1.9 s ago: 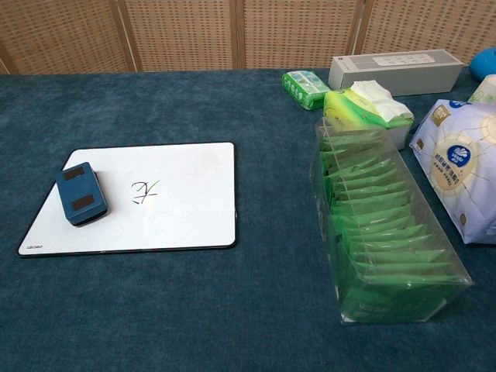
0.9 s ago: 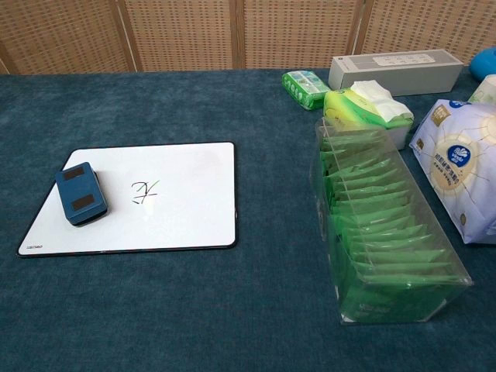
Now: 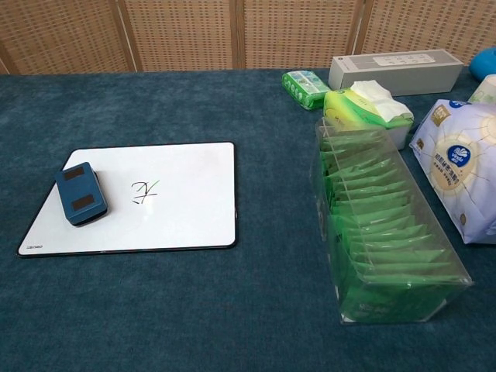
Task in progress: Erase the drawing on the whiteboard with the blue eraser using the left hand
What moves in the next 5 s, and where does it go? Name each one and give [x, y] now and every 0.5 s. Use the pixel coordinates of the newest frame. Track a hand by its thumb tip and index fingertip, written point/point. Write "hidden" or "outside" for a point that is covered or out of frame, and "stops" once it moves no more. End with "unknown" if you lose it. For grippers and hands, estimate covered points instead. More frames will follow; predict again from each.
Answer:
blue eraser: [81, 194] [81, 194] [83, 193] [87, 192] [89, 190] [105, 161] [132, 164] [145, 180] [144, 190] [139, 185] [137, 183]
left robot hand: outside [29, 198]/[71, 153] [50, 201]/[91, 159] [70, 202]/[105, 168] [75, 202]/[104, 173] [93, 173]/[119, 144] [122, 176]/[145, 148] [137, 194]/[160, 165] [133, 204]/[160, 175] [128, 198]/[154, 170] [126, 196]/[152, 168]

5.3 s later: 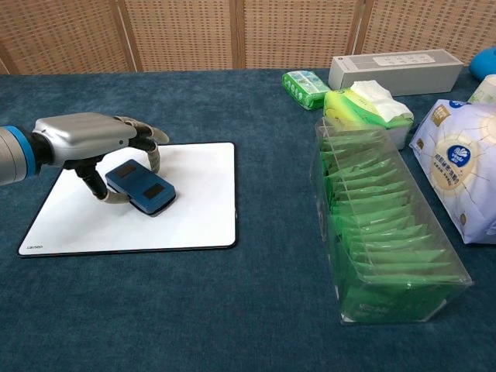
blue eraser: [140, 187] [142, 184] [137, 169] [135, 167] [132, 183] [137, 181] [141, 175] [134, 182] [135, 182] [142, 181] [141, 184]
left robot hand: [128, 198]/[155, 170] [131, 195]/[157, 168] [127, 180]/[151, 154] [125, 178]/[148, 154] [120, 194]/[147, 169] [126, 191]/[152, 167] [131, 186]/[155, 161] [124, 194]/[150, 168] [124, 193]/[150, 168] [132, 192]/[157, 167] [130, 196]/[157, 170]

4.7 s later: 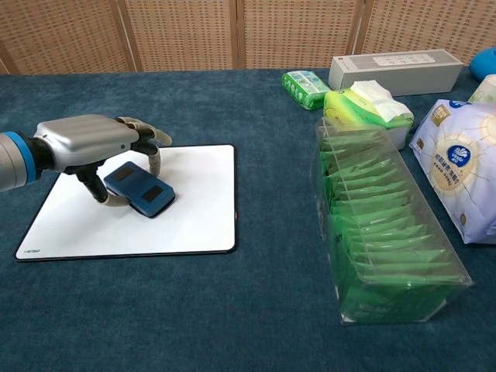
blue eraser: [139, 189] [142, 182] [157, 178] [139, 204] [128, 199] [122, 203] [121, 208] [123, 211] [126, 210] [134, 191] [134, 188]
black-framed whiteboard: [136, 202] [136, 202] [136, 203] [129, 211] stops
left robot hand: [128, 201]/[154, 175] [131, 193]/[158, 167] [147, 190]/[171, 164] [127, 217]/[158, 191] [116, 215]/[147, 187] [110, 217]/[140, 189] [107, 220]/[142, 190] [107, 221]/[146, 190] [111, 222]/[147, 193] [122, 203]/[149, 176] [122, 200]/[149, 173]

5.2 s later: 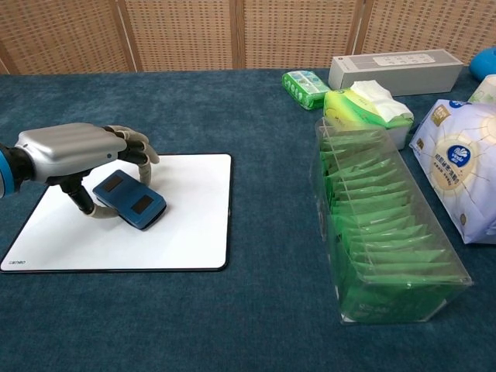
blue eraser: [129, 199] [109, 213] [125, 205] [146, 191] [119, 210] [139, 227] [143, 209] [128, 197] [131, 209] [137, 207] [126, 205]
left robot hand: [117, 212]/[145, 185] [95, 226]/[126, 198] [112, 217]/[142, 190] [135, 204]/[161, 177] [105, 223]/[137, 197] [125, 243]/[157, 214] [131, 223]/[161, 194] [117, 211]/[145, 184] [121, 224]/[150, 196] [126, 221]/[155, 194] [116, 219]/[145, 192]

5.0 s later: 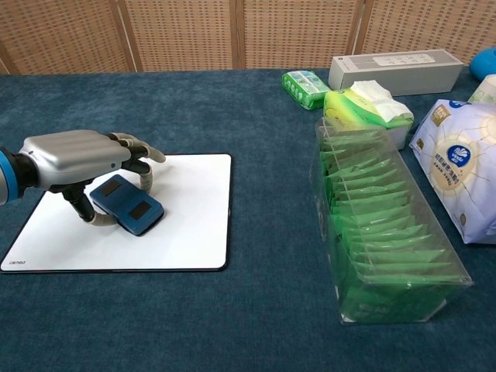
blue eraser: [126, 205] [139, 202] [140, 197] [132, 209] [138, 219] [146, 215] [127, 207] [116, 215] [119, 213] [119, 200] [120, 193]
left robot hand: [116, 219]/[145, 192] [128, 217]/[157, 189] [129, 212]/[158, 185] [121, 223]/[150, 196] [128, 237]/[159, 207] [135, 235]/[168, 204] [116, 226]/[147, 195] [104, 231]/[137, 202] [108, 227]/[143, 199] [110, 213]/[139, 185] [112, 206]/[138, 177]

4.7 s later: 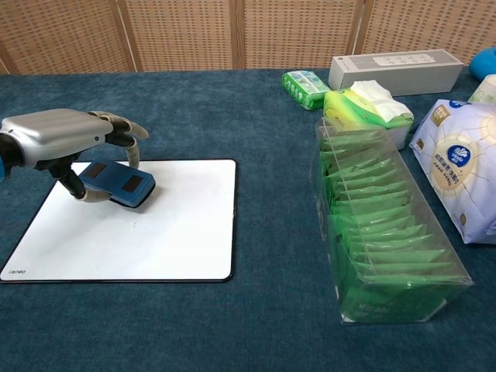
blue eraser: [116, 183] [122, 199] [119, 199] [118, 197] [128, 209] [137, 197] [136, 196] [119, 213] [111, 221] [131, 217] [141, 224]
left robot hand: [109, 195]/[134, 167] [114, 213]/[141, 184] [112, 212]/[139, 184] [111, 211]/[137, 182] [119, 224]/[149, 195] [128, 211]/[156, 182] [128, 210]/[155, 181] [110, 227]/[140, 199] [100, 235]/[132, 206] [122, 232]/[153, 204] [131, 239]/[163, 212]

